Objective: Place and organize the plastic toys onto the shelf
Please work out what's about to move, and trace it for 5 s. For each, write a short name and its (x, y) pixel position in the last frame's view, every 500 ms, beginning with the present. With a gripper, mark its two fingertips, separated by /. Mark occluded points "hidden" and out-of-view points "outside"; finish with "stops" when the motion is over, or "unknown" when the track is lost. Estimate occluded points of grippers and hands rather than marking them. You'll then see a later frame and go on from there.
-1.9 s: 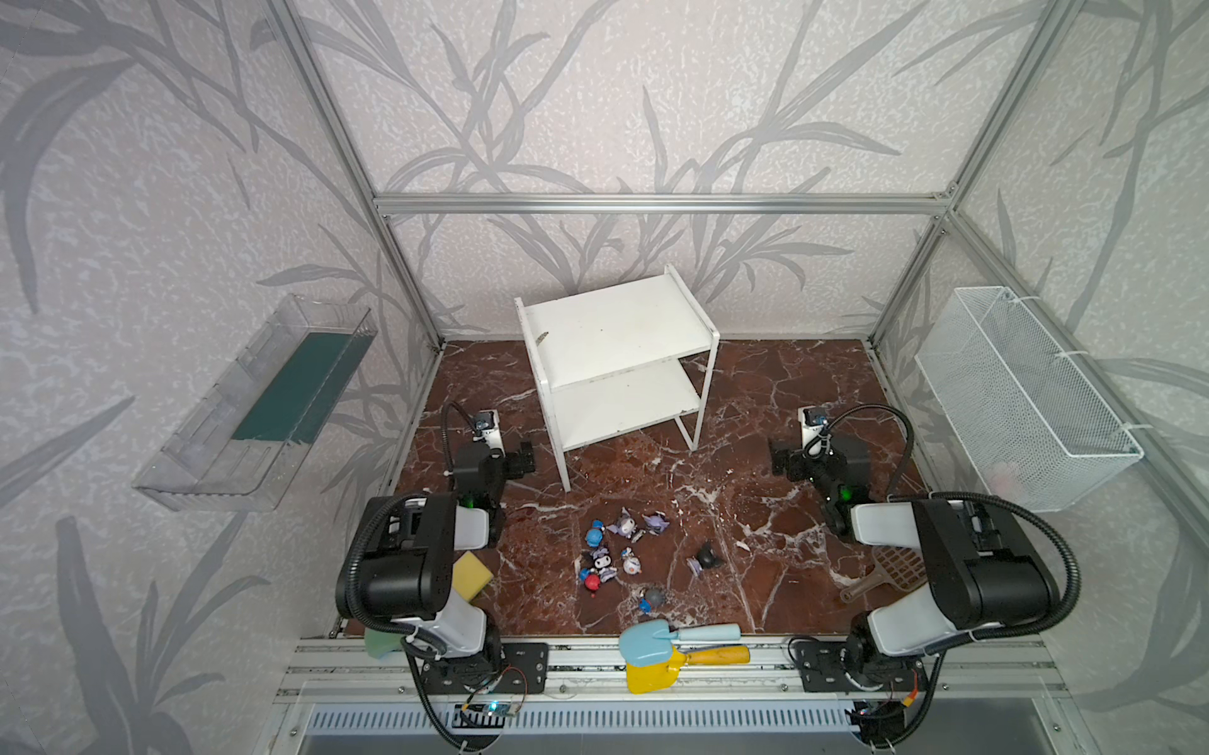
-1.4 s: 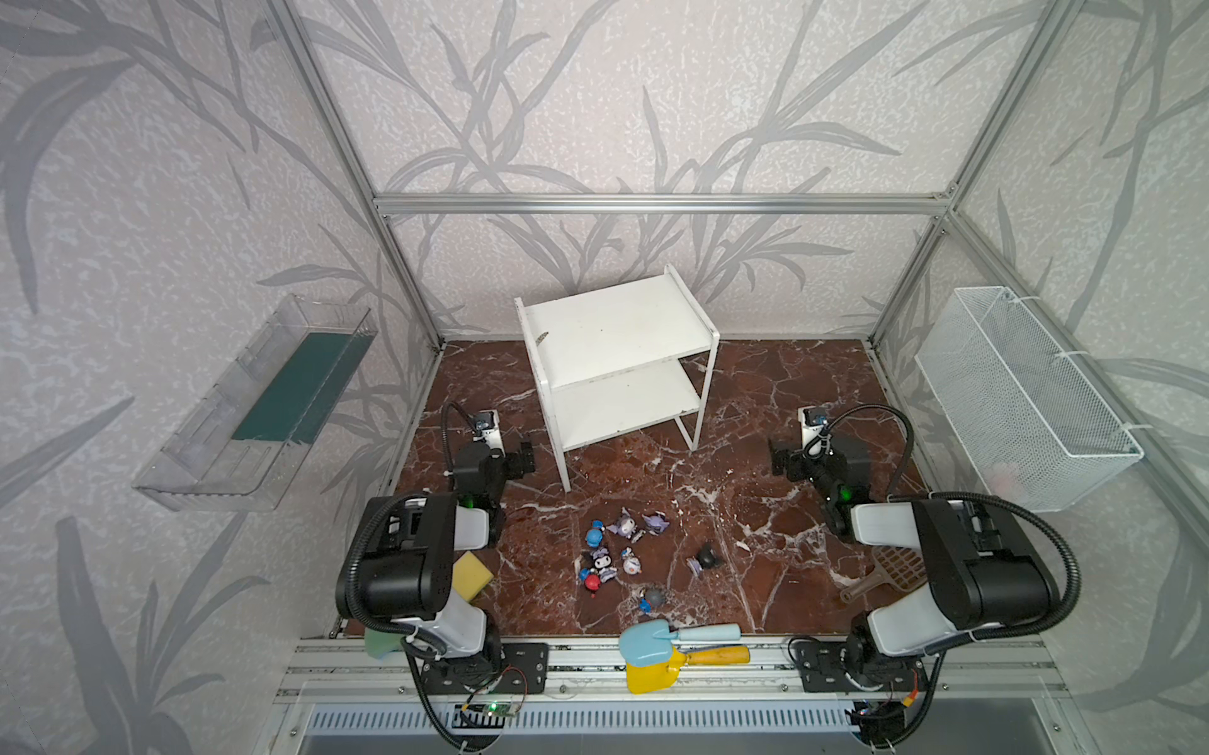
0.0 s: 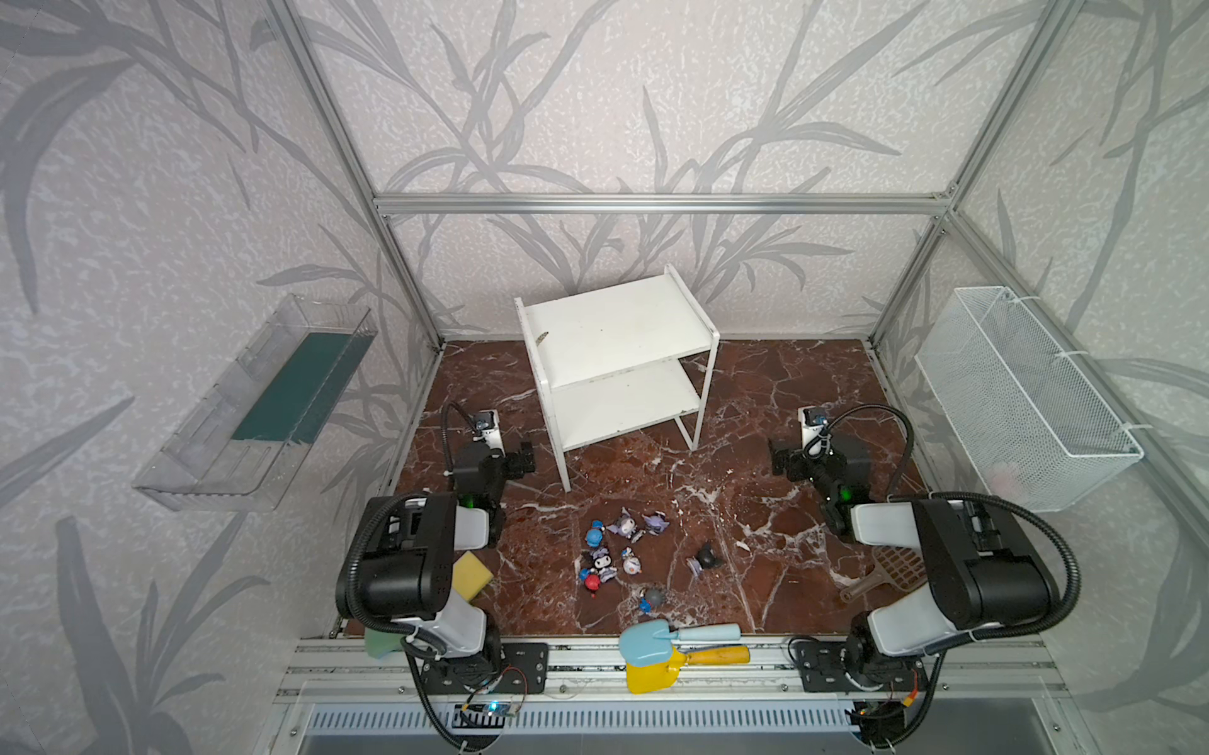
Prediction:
left gripper: (531, 444)/(533, 470) (531, 444)/(533, 470) (531, 444)/(533, 470) (531, 444)/(533, 470) (529, 444)/(533, 470) (522, 436)/(528, 462) (517, 428)/(523, 455) (525, 428)/(525, 456) (528, 431)/(523, 460) (527, 446)/(523, 477) (551, 460)/(555, 492)
right gripper: (771, 444)/(773, 474) (771, 444)/(773, 474) (771, 444)/(773, 474) (771, 444)/(773, 474) (771, 444)/(773, 474) (771, 444)/(773, 474) (771, 444)/(773, 474) (771, 444)/(773, 474) (769, 444)/(771, 475) (759, 449)/(765, 480) (740, 460)/(752, 494)

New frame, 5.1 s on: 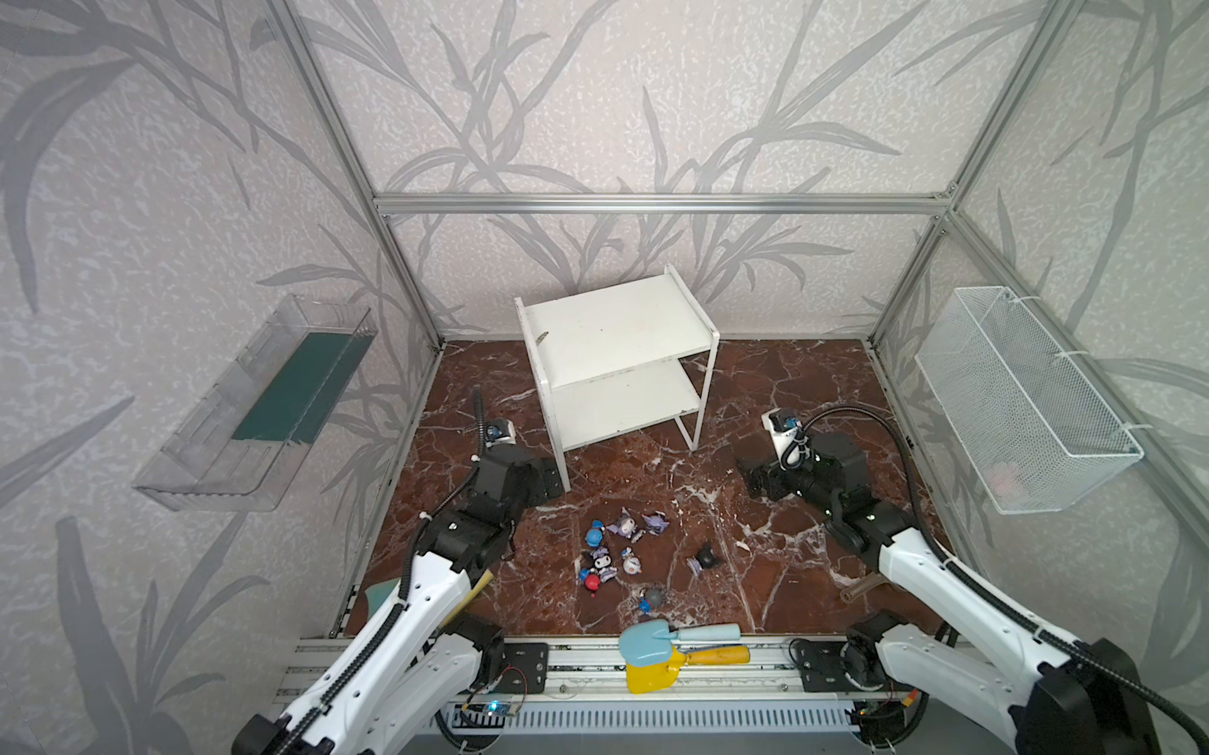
left gripper: (555, 462)/(561, 495) (564, 452)/(567, 485) (573, 442)/(573, 476) (579, 438)/(577, 473) (574, 459)/(574, 495) (572, 472)/(574, 510) (588, 481)/(586, 518) (620, 507)/(613, 541) (658, 526)/(647, 556) (689, 517)/(676, 547) (688, 512)/(678, 535)
right gripper: (737, 462)/(750, 496) (723, 481)/(740, 514) (710, 500)/(731, 531) (694, 516)/(718, 546) (667, 520)/(688, 548) (654, 522)/(673, 549) (659, 520)/(678, 546) (670, 521)/(690, 550) (695, 529)/(716, 564) (727, 532)/(750, 570) (727, 537)/(750, 573)

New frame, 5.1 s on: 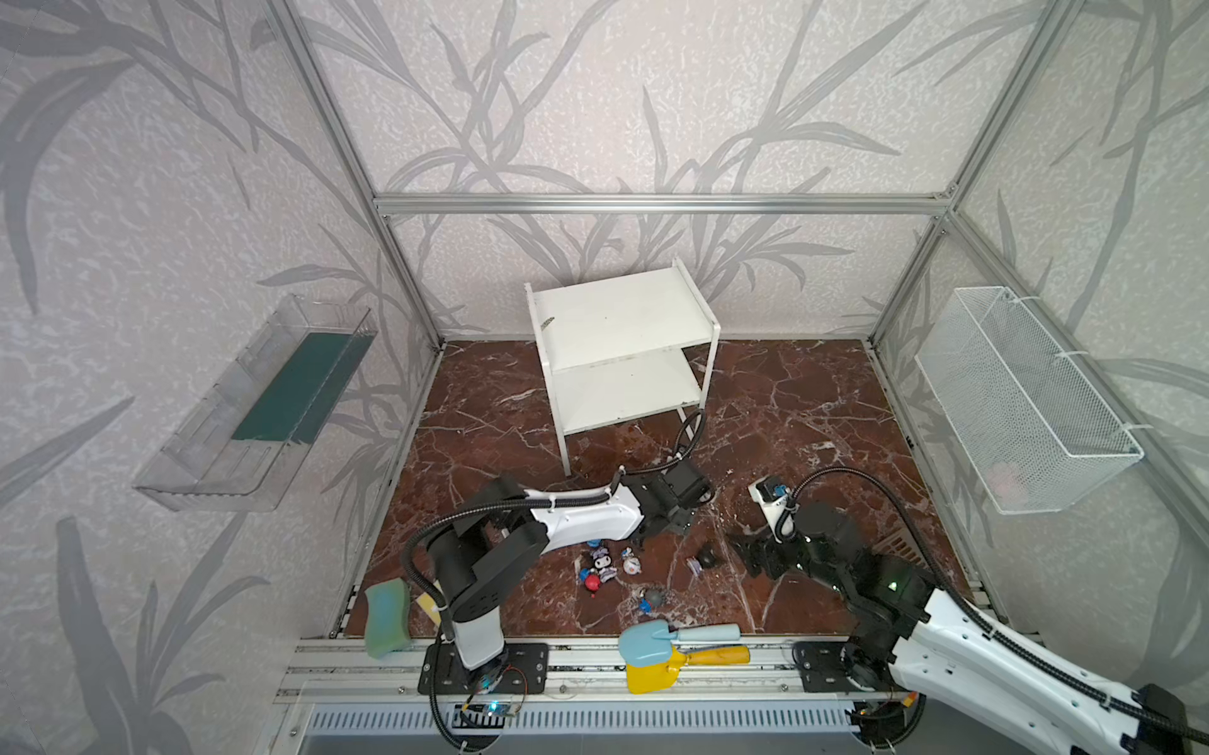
left gripper: (688, 512)/(678, 532) (684, 513)/(678, 530) (682, 512)/(676, 527) (675, 498)/(667, 513) (652, 453)/(644, 470) (619, 384)/(613, 404) (602, 346)/(599, 366) (593, 332)/(591, 353) (591, 334)/(589, 355) (587, 340)/(586, 362) (595, 317)/(597, 359)
right gripper: (727, 538)/(750, 574) (725, 538)/(750, 576) (724, 538)/(747, 576) (720, 539)/(745, 576) (710, 544)/(738, 581) (698, 552)/(729, 589) stops

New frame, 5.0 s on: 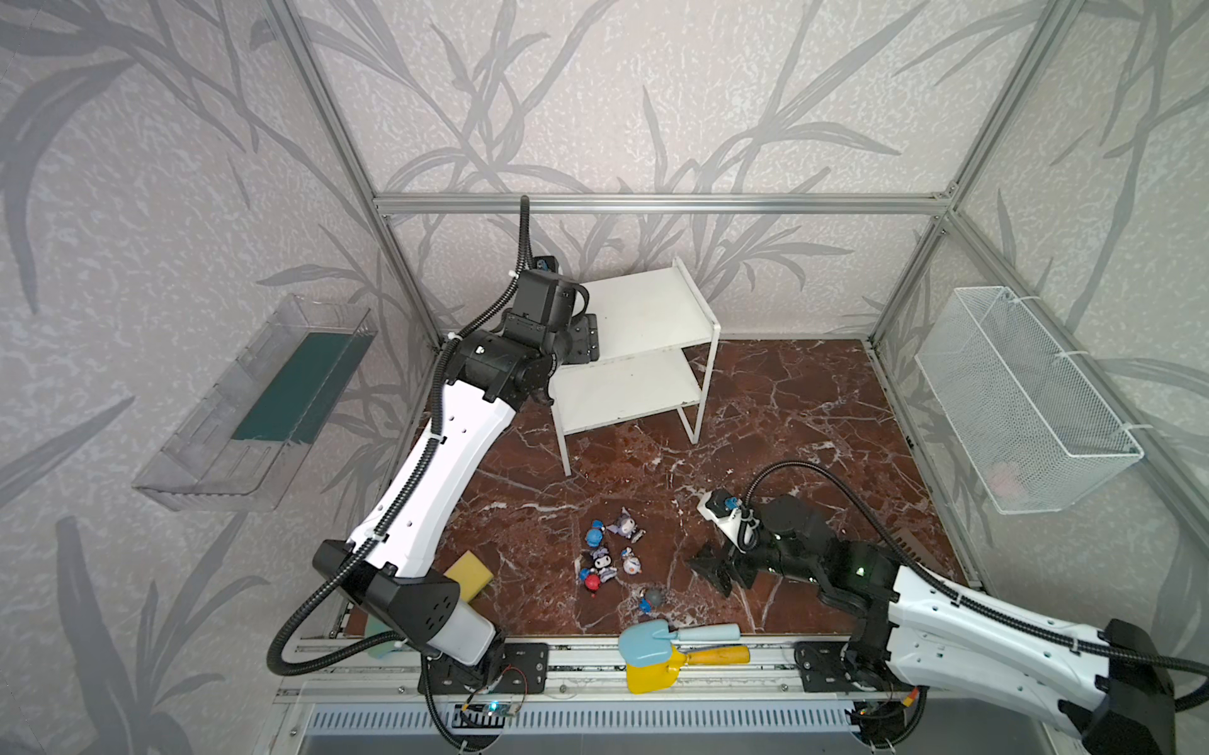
black and purple figurine: (703, 559) (703, 559) (703, 559) (703, 559) (703, 559) (703, 559) (701, 554) (696, 541) (691, 529) (689, 527) hidden
left gripper: (595, 317)/(597, 359) (602, 313)/(604, 359) (606, 313)/(608, 361) (599, 314)/(601, 364) (571, 348)/(569, 399) (566, 433)/(549, 483) (601, 474)/(575, 520) (636, 500)/(611, 538) (671, 525)/(646, 555) (687, 529)/(661, 559) (691, 532)/(665, 556)
right gripper: (691, 559)/(725, 595) (691, 559)/(725, 595) (691, 559)/(725, 595) (689, 561)/(722, 597) (690, 571)/(717, 605) (696, 568)/(718, 600) (703, 555)/(723, 590) (710, 544)/(727, 579) (717, 534)/(730, 568) (741, 534)/(754, 569) (749, 539)/(765, 578)

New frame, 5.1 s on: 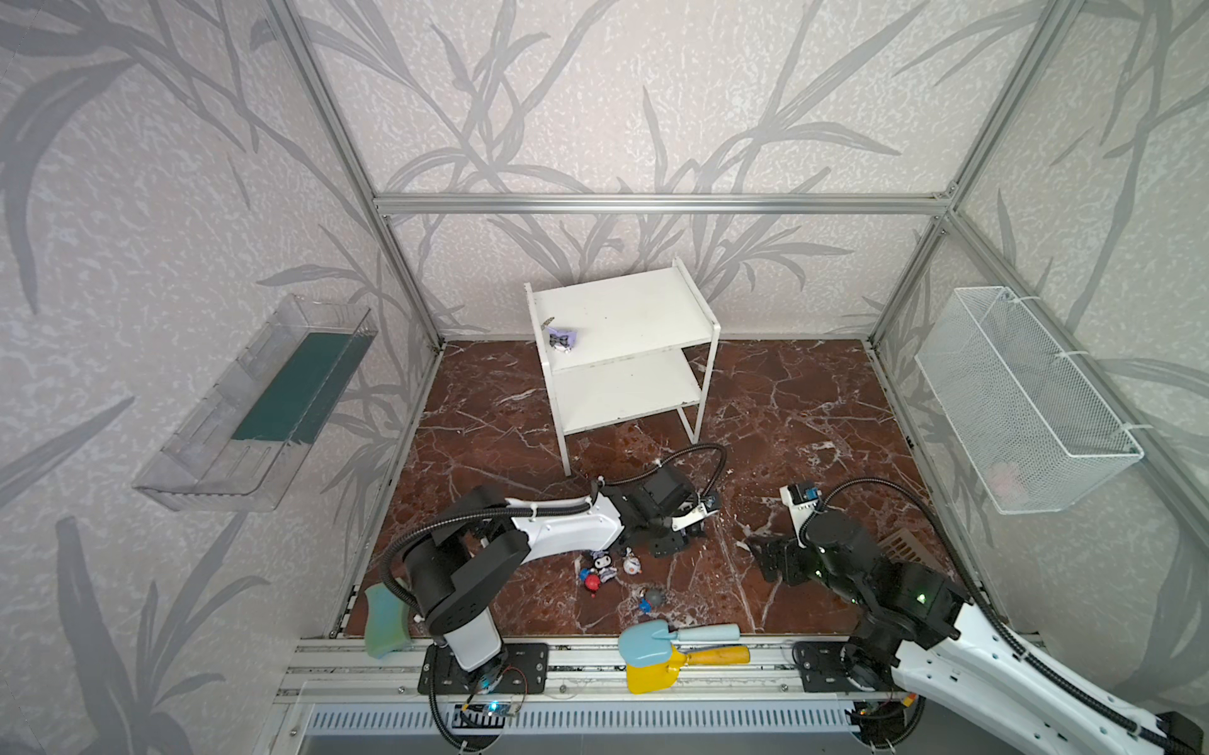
left gripper: (691, 532)/(665, 555) (689, 536)/(669, 549) (689, 540)/(671, 551) (676, 544)/(656, 559) (664, 534)/(638, 559) (647, 524)/(628, 554) (628, 513)/(610, 548) (623, 511)/(604, 549) (625, 510)/(606, 548) (634, 512)/(616, 549) (648, 512)/(631, 547)
right gripper: (750, 540)/(767, 579) (750, 540)/(771, 581) (750, 540)/(773, 581) (739, 538)/(761, 578) (711, 552)/(735, 586) (676, 572)/(700, 601) (651, 568)/(669, 596) (651, 560)/(665, 590) (651, 555)/(666, 585) (654, 546)/(668, 571) (663, 536)/(674, 549)

